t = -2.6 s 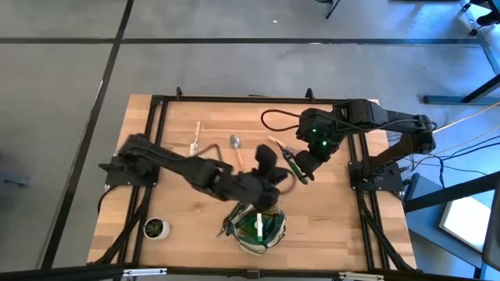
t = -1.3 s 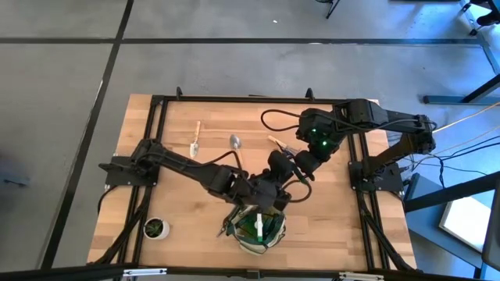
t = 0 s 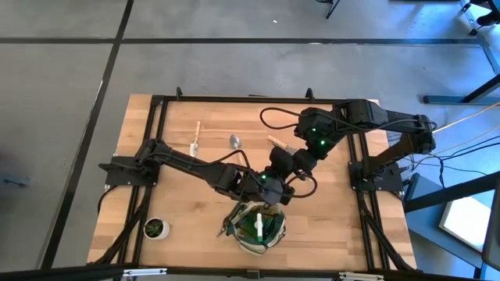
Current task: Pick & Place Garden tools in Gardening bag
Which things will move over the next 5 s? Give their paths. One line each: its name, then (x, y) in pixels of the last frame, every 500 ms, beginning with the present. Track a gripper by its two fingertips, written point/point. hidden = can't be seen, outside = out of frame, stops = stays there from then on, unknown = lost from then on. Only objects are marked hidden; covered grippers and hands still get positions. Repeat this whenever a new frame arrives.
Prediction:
green-handled pruning shears: (293, 165) (296, 172) (298, 179) (298, 190) (290, 210) (273, 235) (248, 251) (248, 246) (248, 241) (252, 239) (252, 237)
robot's left gripper: (295, 165)/(294, 168) (291, 167)/(291, 170) (291, 173)/(292, 177) (301, 185)/(302, 189) (291, 201)/(292, 206) (277, 232)/(278, 236) (252, 245)/(253, 250) (242, 239)/(241, 243) (251, 241)/(251, 245) (257, 236)/(257, 239) (255, 234)/(255, 238)
robot's right gripper: (297, 169)/(301, 165) (292, 168)/(297, 160) (305, 149)/(302, 140) (317, 167)/(311, 151) (336, 210)/(331, 189) (349, 265)/(341, 242) outside/(345, 260) outside/(324, 258) (309, 278)/(304, 255) outside/(304, 259) outside/(305, 262)

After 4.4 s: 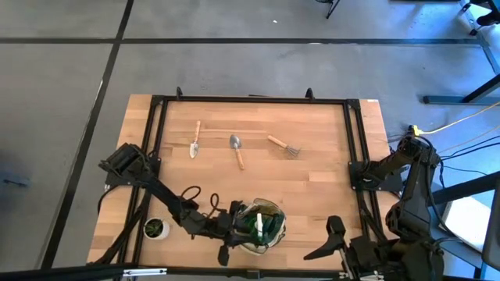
robot's left gripper: (257, 236)/(256, 239) (257, 233)/(257, 237) (248, 235)/(248, 239) (252, 232)/(252, 236) (250, 235)/(250, 238) (251, 235)/(251, 239) (251, 237)/(251, 241) (251, 235)/(251, 240) (252, 229)/(251, 239) (243, 207)/(243, 217) (242, 202)/(242, 212)
robot's right gripper: outside/(304, 259) outside/(305, 262) outside/(304, 261) outside/(303, 259) outside/(303, 259) outside/(302, 258) outside/(302, 258) outside/(302, 258) outside/(302, 258) (294, 274)/(289, 253) (277, 268)/(271, 246)

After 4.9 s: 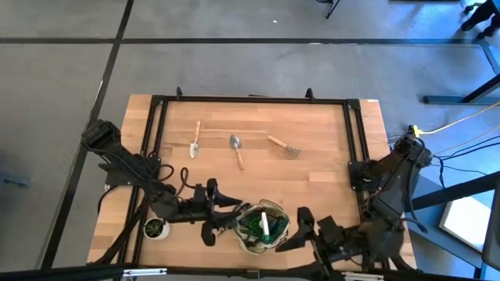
green-handled pruning shears: (255, 236) (255, 236) (255, 236) (255, 236) (255, 236) (255, 236) (255, 236) (255, 236) (255, 236) (250, 239) (246, 243)
green and beige gardening bag: (262, 227) (262, 227) (262, 227) (262, 227) (262, 227) (262, 227) (262, 227) (262, 227) (262, 227) (255, 229) (250, 229)
robot's left gripper: (242, 202)/(242, 212) (241, 197)/(243, 206) (245, 184)/(248, 192) (258, 161)/(261, 166) (260, 167)/(263, 170) (254, 210)/(254, 214) (234, 227)/(235, 230) (216, 215)/(217, 217) (222, 211)/(222, 211) (228, 218)/(228, 218) (235, 230)/(235, 230)
robot's right gripper: (282, 272)/(275, 250) (266, 254)/(261, 233) (278, 213)/(277, 195) (297, 200)/(294, 184) (303, 188)/(299, 174) (302, 204)/(296, 196) (305, 220)/(303, 214) (300, 226)/(299, 220) (293, 229)/(295, 224) (278, 230)/(281, 224) (262, 229)/(265, 222)

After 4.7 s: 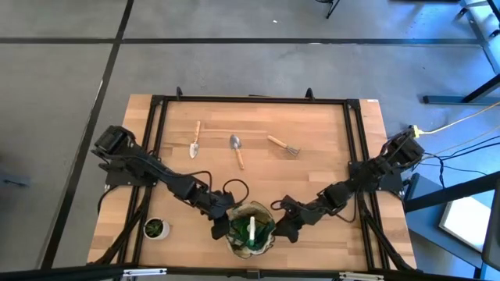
green-handled pruning shears: (246, 241) (246, 244) (246, 247) (245, 250) (243, 250) (241, 251) (241, 249) (237, 245) (230, 240) stops
green and beige gardening bag: (251, 229) (249, 229) (247, 229) (245, 229) (246, 230) (245, 232) (245, 230) (244, 227) stops
robot's left gripper: (231, 225)/(231, 225) (236, 229)/(236, 229) (232, 224)/(232, 224) (231, 218)/(231, 218) (223, 209)/(223, 209) (224, 208)/(224, 208) (224, 207)/(224, 207) (227, 189)/(227, 189) (228, 182)/(228, 183) (222, 187)/(224, 192) (222, 170)/(230, 177)
robot's right gripper: (271, 233)/(273, 226) (261, 225)/(264, 218) (262, 226)/(265, 219) (261, 229)/(263, 219) (267, 239)/(268, 228) (265, 234)/(266, 224) (262, 214)/(264, 205) (263, 201)/(265, 193) (266, 204)/(267, 196) (267, 204)/(267, 196) (271, 203)/(268, 195)

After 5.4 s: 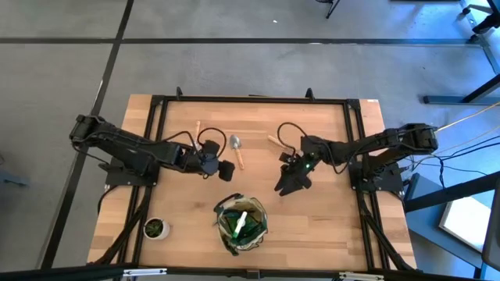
green-handled pruning shears: (230, 240) (230, 240) (230, 240) (230, 240) (230, 240) (237, 244) (241, 246) stops
robot's left gripper: (226, 165)/(235, 168) (225, 172)/(234, 174) (209, 179)/(218, 185) (207, 193)/(213, 200) (212, 207)/(215, 214) (218, 226)/(220, 233) (218, 227)/(221, 234) (216, 208)/(218, 217) (217, 205)/(219, 217) (219, 211)/(221, 223) (222, 225)/(223, 234)
robot's right gripper: (280, 195)/(275, 191) (292, 181)/(281, 179) (291, 173)/(282, 172) (282, 163)/(276, 164) (279, 166)/(274, 166) (275, 176)/(272, 174) (275, 176)/(272, 174) (276, 177)/(273, 175) (277, 179)/(275, 177) stops

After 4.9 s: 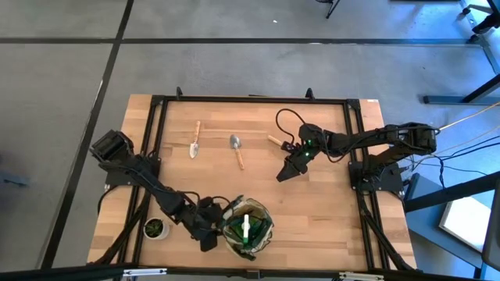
green-handled pruning shears: (241, 246) (241, 246) (243, 246) (252, 248) (258, 250) stops
green and beige gardening bag: (247, 228) (247, 228) (249, 227) (255, 229) stops
green-handled pointed snips: (230, 211) (230, 211) (230, 211) (231, 211) (231, 211) (231, 211) (231, 211) (231, 211) (231, 210) (231, 196) (232, 186)
robot's left gripper: (222, 224)/(223, 234) (219, 240)/(219, 240) (225, 236)/(225, 236) (233, 246)/(233, 246) (230, 243)/(230, 243) (222, 207)/(223, 208) (225, 199)/(227, 208) (229, 200)/(231, 209) (227, 200)/(227, 202) (227, 191)/(227, 193) (226, 181)/(227, 182)
robot's right gripper: (278, 181)/(277, 178) (278, 180)/(276, 178) (278, 180)/(276, 178) (279, 181)/(277, 179) (279, 181)/(277, 179) (279, 180)/(277, 178) (278, 179)/(277, 177) (278, 179)/(276, 177) (277, 178)/(276, 176) (277, 178)/(276, 176) (281, 153)/(269, 155)

